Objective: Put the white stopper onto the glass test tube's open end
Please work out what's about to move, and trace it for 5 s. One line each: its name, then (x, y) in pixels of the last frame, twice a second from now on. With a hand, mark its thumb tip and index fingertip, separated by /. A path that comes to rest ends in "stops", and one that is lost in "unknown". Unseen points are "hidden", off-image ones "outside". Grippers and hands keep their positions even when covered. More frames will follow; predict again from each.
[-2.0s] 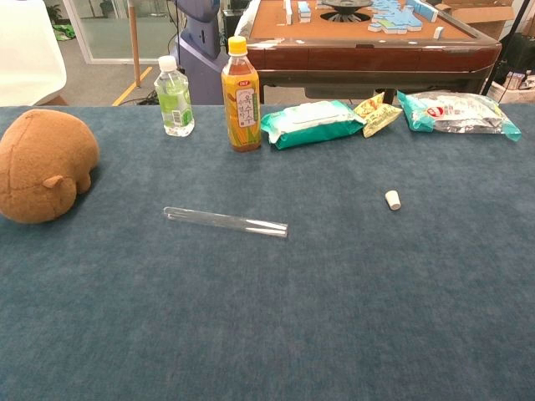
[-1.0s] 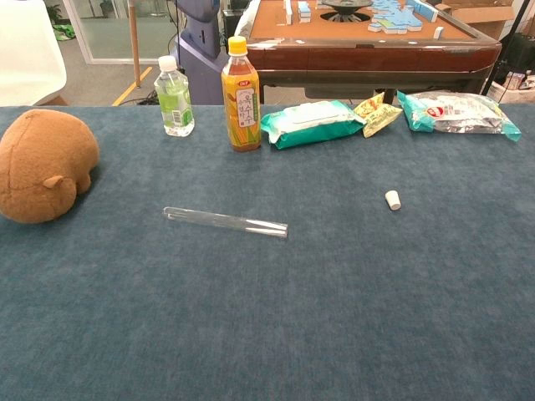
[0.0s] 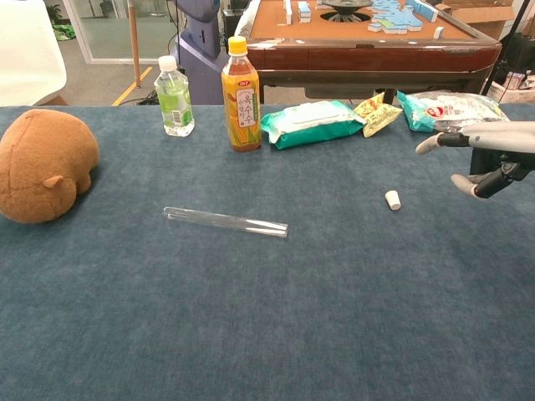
right robot hand: (452, 177)/(417, 152) (425, 200)/(396, 178) (416, 207)/(390, 187) (419, 211)/(391, 193) (431, 209)/(401, 190) (427, 201)/(413, 176) (412, 207)/(405, 184) (403, 210)/(400, 196) (399, 210)/(398, 198) stops

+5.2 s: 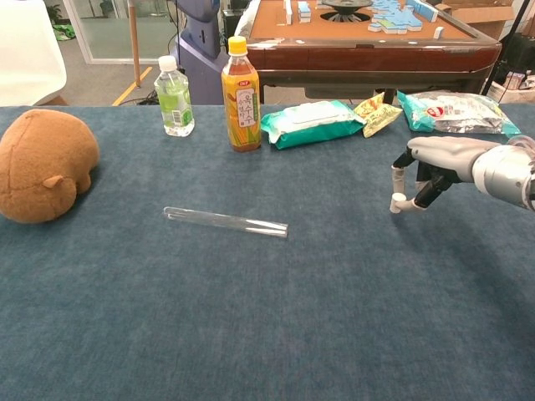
white stopper: (398, 203) (457, 126) (522, 78) hidden hidden hidden hidden hidden hidden hidden (457, 90)
glass test tube: (226, 222) (226, 222) (226, 222) (226, 222) (226, 222) (226, 222) (227, 223) (230, 225) (233, 217) (235, 205) (245, 170)
left robot hand: outside outside (95, 164)/(125, 137) (171, 194)/(195, 174) (203, 216)/(214, 201) (221, 224)/(224, 210) (226, 229)/(231, 216) (228, 231)/(234, 220) (231, 224)/(236, 212) (234, 213)/(238, 200) (242, 182)/(244, 168)
right robot hand: (396, 205)/(399, 194) (459, 128)/(460, 113) (528, 80)/(527, 63) outside outside outside outside outside outside outside (465, 92)/(458, 77)

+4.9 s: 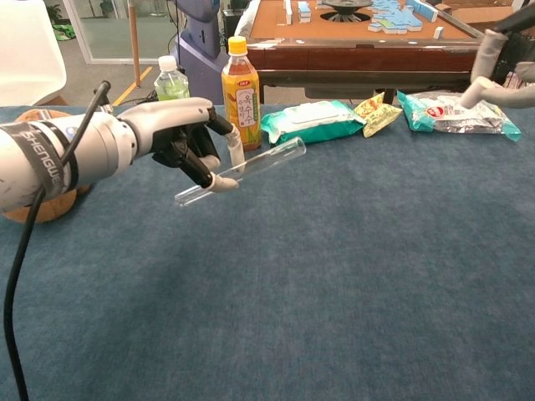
white stopper: (476, 93) (380, 79) (354, 89) (345, 94) (336, 101) (335, 103) (349, 112) (332, 138) (310, 183) (305, 215) (301, 223)
glass test tube: (241, 172) (262, 162) (273, 157) (276, 159) (277, 161) (275, 157) (272, 156) (249, 163) (234, 186) (234, 207) (234, 216)
left robot hand: (237, 184)/(240, 170) (259, 175)/(259, 161) (273, 171)/(272, 158) (276, 172)/(275, 160) (278, 173)/(277, 160) (275, 169)/(275, 156) (272, 168)/(272, 155) (253, 173)/(253, 160) (240, 195)/(241, 181) (240, 215)/(241, 202) (239, 224)/(247, 198)
right robot hand: (484, 94)/(477, 79) (387, 82)/(381, 67) (358, 92)/(356, 76) (349, 96)/(348, 80) (340, 105)/(339, 89) (334, 113)/(333, 94) (332, 117)/(321, 67) (359, 93)/(345, 19) (413, 71)/(407, 0) (442, 70)/(442, 0) (447, 69)/(448, 0)

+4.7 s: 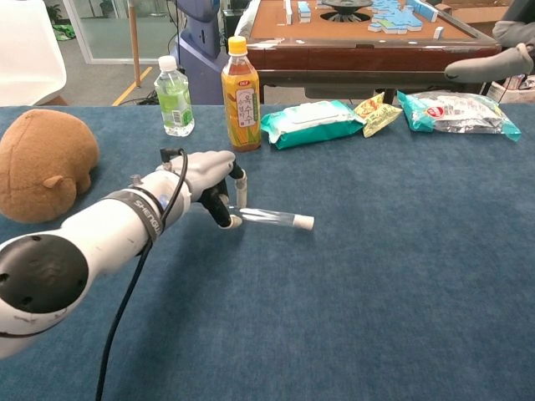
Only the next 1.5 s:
left robot hand: (241, 221)/(242, 208) (238, 226)/(250, 190) (201, 180)/(217, 126) (71, 134)/(92, 82)
right robot hand: (446, 72)/(447, 0) (448, 67)/(449, 0) (517, 76)/(527, 0) outside

